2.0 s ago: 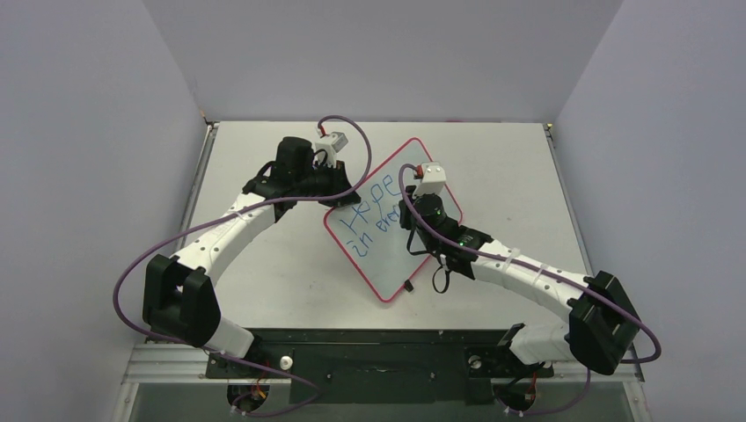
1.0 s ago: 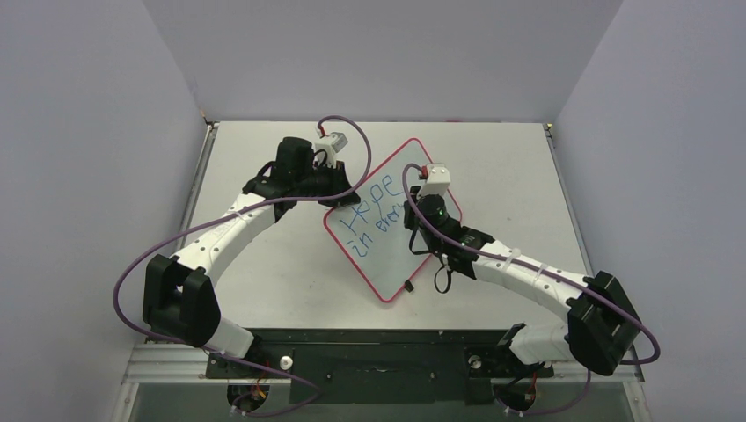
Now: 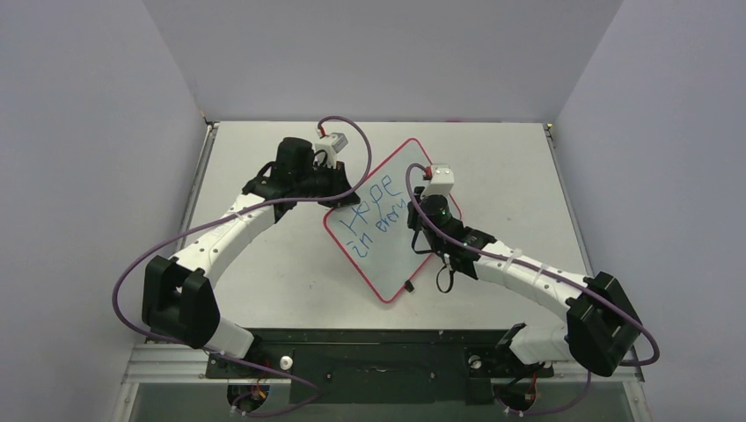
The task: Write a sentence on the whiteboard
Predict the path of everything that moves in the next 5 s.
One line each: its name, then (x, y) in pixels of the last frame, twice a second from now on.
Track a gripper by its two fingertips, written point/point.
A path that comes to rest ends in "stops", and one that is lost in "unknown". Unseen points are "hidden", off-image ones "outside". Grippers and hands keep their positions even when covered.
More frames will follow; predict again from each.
marker pen: hidden hidden (415, 218) (407, 233) (394, 257) (387, 258) (388, 263) (393, 273) (390, 270) hidden hidden
robot's right gripper: (410, 204)/(414, 204) (412, 214)/(416, 213) (409, 217)/(413, 217) (398, 223)/(402, 222) (389, 252)/(392, 250) (380, 252)/(383, 250) (382, 260)/(386, 257) (387, 278)/(391, 276) (385, 269)/(389, 266) (384, 266)/(387, 264) (389, 259)/(393, 257)

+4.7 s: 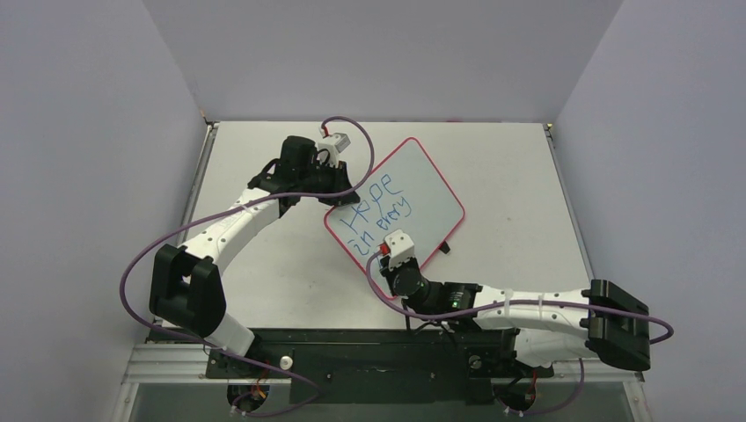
marker pen: hidden hidden hidden hidden hidden hidden (399, 254) (399, 255) (402, 257) (410, 264) (408, 261)
robot's right gripper: (385, 263)/(389, 261) (391, 262)/(395, 260) (389, 276)/(393, 273) (380, 269)/(384, 267) (382, 265)/(385, 263) (404, 250)/(408, 248) (396, 249)/(400, 248) (393, 249)/(397, 248) (397, 251)/(401, 250) (406, 260)/(409, 259) (404, 257)/(407, 255)

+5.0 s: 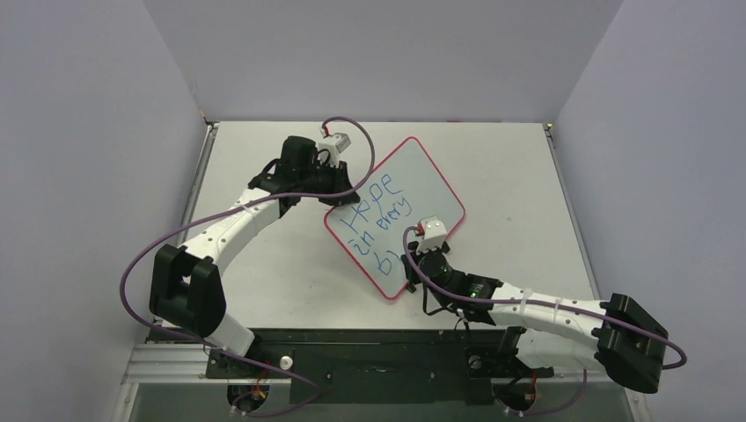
marker pen: (408, 261) hidden (415, 238) (412, 244) (413, 245) (414, 242) (411, 241) (408, 245) (417, 252) (427, 241) (429, 232)
robot's right gripper: (403, 256)/(407, 255) (398, 245)/(402, 244) (408, 236)/(412, 235) (409, 241)/(413, 241) (407, 242)/(411, 241) (412, 238)/(416, 238) (406, 237)/(410, 237) (403, 241)/(407, 240) (412, 249)/(416, 249) (418, 242)/(422, 241) (428, 226)/(432, 226)

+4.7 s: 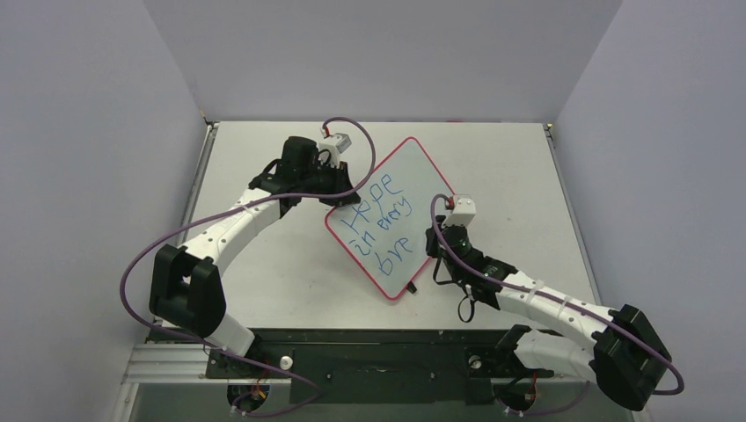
marker pen: (431, 234) (427, 230) (427, 234) (427, 239) (427, 243) (423, 234) (422, 232) (426, 236) (436, 233) (446, 220) (442, 217)
robot's right gripper: (428, 231)/(432, 231) (422, 226)/(426, 226) (417, 228)/(421, 227) (417, 233)/(420, 233) (422, 241)/(426, 241) (420, 232)/(424, 232) (416, 226)/(420, 226) (422, 233)/(426, 233) (431, 235)/(435, 235) (450, 210)/(454, 211) (438, 214)/(441, 214)

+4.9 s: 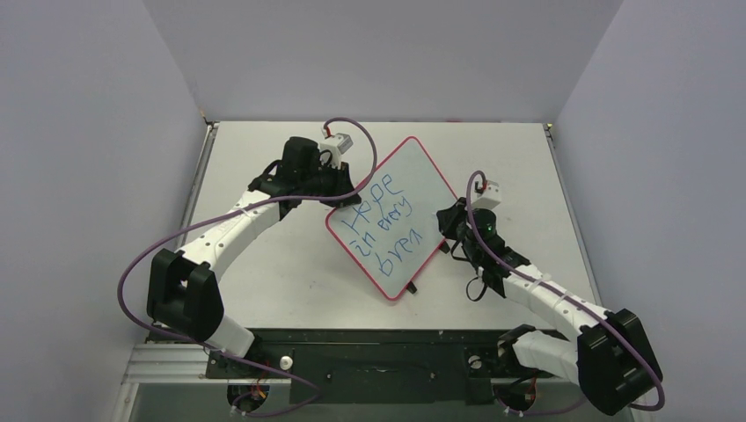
marker pen: (443, 217) (439, 217) (437, 220) (439, 228) (442, 231) (443, 217) (444, 202) (437, 204) (440, 209) (444, 224) (445, 226)
robot's right gripper: (440, 212)/(443, 213) (435, 215)/(438, 216) (430, 213)/(433, 214) (428, 223)/(431, 223) (439, 228)/(442, 229) (443, 217)/(447, 218) (442, 198)/(445, 199) (433, 201)/(437, 202) (435, 206)/(438, 207) (442, 224)/(445, 225) (443, 227)/(446, 228)

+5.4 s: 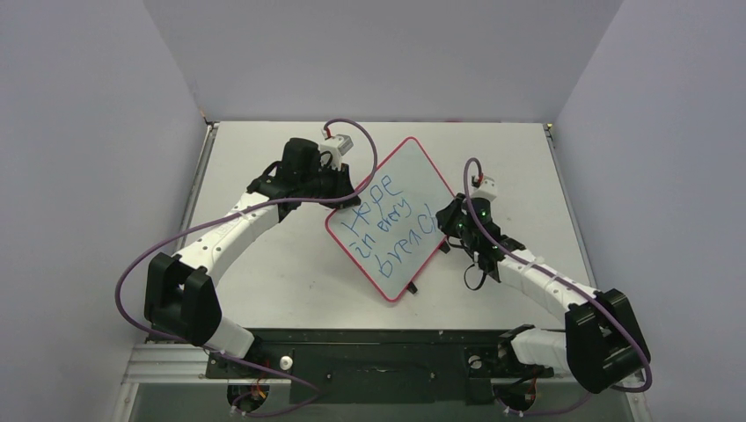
marker pen: (443, 217) (444, 216) (445, 216) (448, 216) (458, 219) (466, 216) (468, 213) stops
robot's left gripper: (355, 200)/(359, 201) (355, 200)/(358, 201) (355, 200)/(358, 201) (355, 200)/(358, 201) (355, 200)/(359, 201) (355, 201)/(358, 202) (351, 210)/(355, 210) (348, 216)/(352, 216) (340, 217)/(348, 218) (337, 217)/(347, 218) (341, 220)/(354, 223)
robot's right gripper: (439, 214)/(442, 215) (438, 206)/(442, 207) (440, 205)/(443, 206) (444, 214)/(447, 215) (449, 224)/(452, 225) (465, 210)/(469, 212) (467, 207)/(470, 208) stops

